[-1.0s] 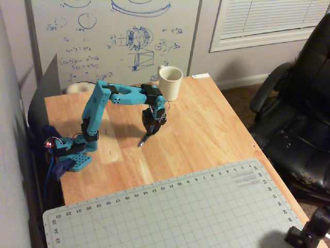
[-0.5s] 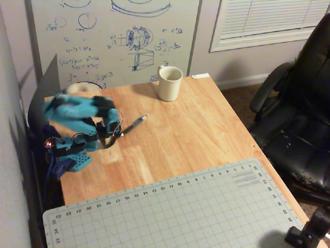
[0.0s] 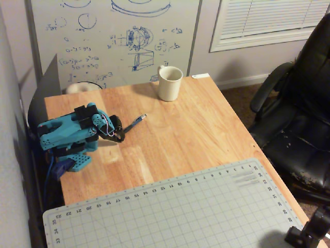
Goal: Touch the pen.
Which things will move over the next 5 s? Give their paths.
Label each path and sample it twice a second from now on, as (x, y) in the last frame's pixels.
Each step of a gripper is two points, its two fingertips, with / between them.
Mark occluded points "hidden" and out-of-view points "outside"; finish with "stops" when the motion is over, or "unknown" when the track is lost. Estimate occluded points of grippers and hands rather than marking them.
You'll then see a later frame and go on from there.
black robot gripper: (120, 142)/(123, 140) (120, 142)/(123, 140) (120, 142)/(123, 140) (120, 142)/(123, 140) (120, 142)/(123, 140) (127, 128)/(129, 127) (134, 108)/(137, 106) (135, 99)/(137, 97) (132, 107)/(134, 105) (135, 114)/(137, 112) (140, 117)/(142, 116)

